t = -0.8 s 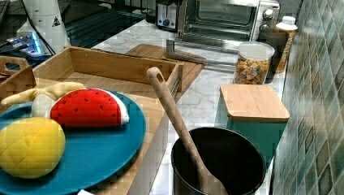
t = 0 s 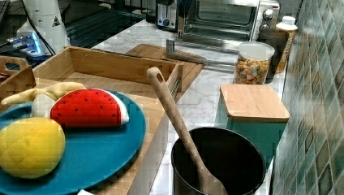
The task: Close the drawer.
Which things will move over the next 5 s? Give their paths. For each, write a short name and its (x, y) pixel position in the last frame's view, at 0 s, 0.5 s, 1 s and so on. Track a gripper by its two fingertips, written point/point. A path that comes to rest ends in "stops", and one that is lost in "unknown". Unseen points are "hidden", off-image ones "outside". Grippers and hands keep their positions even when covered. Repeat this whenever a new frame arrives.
wooden drawer: (107, 81) (107, 81) (107, 81) (107, 81) (107, 81) (107, 81) (107, 82) (102, 87) (86, 103) hidden hidden
robot gripper: (184, 15)/(187, 15) (176, 26)/(179, 26) (170, 35)/(173, 36) (164, 44)/(168, 45) (156, 49)/(160, 50) (146, 54)/(150, 55) (139, 57)/(143, 58) (133, 62)/(137, 63) (118, 76)/(123, 77) (108, 85)/(112, 86) (101, 90)/(106, 91)

